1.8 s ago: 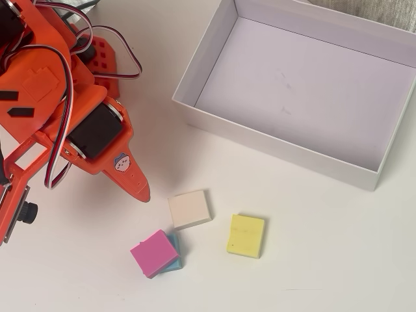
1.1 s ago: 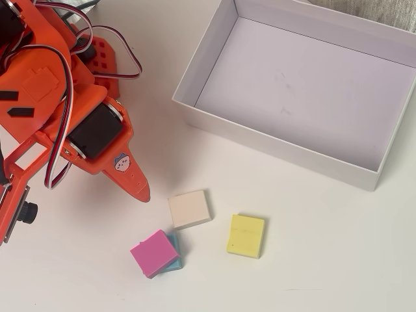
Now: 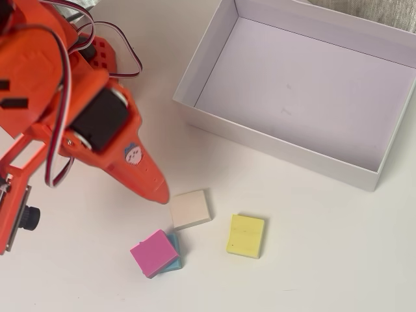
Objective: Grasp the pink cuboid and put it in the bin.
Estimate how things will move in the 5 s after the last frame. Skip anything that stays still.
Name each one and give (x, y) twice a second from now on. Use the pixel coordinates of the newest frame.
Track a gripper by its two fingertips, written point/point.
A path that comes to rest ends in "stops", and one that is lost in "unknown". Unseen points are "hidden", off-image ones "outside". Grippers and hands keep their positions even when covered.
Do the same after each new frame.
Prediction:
orange robot gripper: (166, 198)/(166, 203) (175, 229)/(173, 230) (179, 256)/(175, 255) (163, 269)/(157, 263) (166, 274)/(150, 254) (164, 274)/(145, 247) (167, 277)/(142, 243) (171, 281)/(142, 242) (171, 283)/(143, 242) (163, 275)/(143, 242) (159, 273)/(143, 241)

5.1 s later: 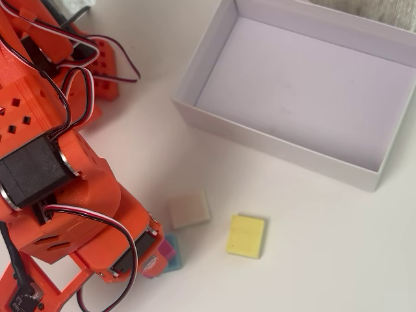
pink cuboid: (152, 253) (203, 205) (227, 124) (257, 106) (265, 121) stops
orange robot gripper: (159, 272)/(143, 241) (219, 209)/(193, 199) (244, 118)/(216, 122) (313, 39)/(245, 91) (205, 166)/(181, 211) (151, 216)/(151, 220) (140, 201)/(139, 205) stops

